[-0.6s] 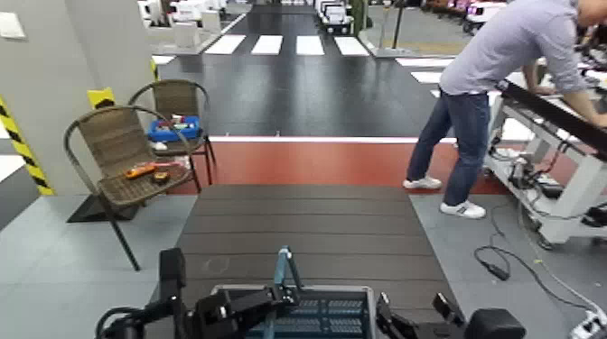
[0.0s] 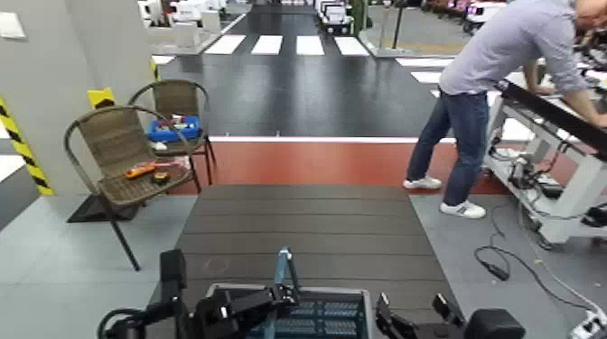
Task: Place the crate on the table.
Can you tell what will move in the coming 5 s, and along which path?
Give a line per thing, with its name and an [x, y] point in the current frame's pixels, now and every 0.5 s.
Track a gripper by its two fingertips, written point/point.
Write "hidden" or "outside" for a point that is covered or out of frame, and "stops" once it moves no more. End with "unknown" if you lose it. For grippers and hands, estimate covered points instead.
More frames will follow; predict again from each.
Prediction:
blue plastic crate with handle: [288, 331] [292, 318] [297, 304] [305, 287] [310, 278] stops
left gripper: [296, 299]/[297, 294] [300, 283]/[301, 277] [307, 265]/[307, 259] [320, 243]/[320, 237] [325, 230]/[325, 225] [329, 228]/[329, 223] [330, 229]/[329, 223] [329, 230]/[328, 223] [325, 230]/[328, 219] [314, 222]/[321, 210] [301, 208]/[307, 201]

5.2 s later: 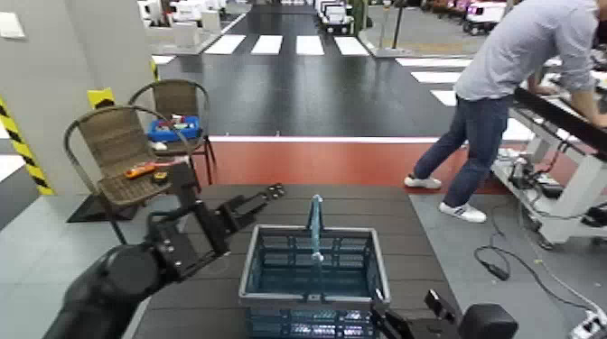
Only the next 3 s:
left gripper: [269, 201]/[283, 188] [220, 219]/[245, 211] [176, 246]/[215, 243] [150, 275]/[202, 280] [140, 286]/[200, 295] [134, 288]/[196, 297] [133, 288]/[196, 296]

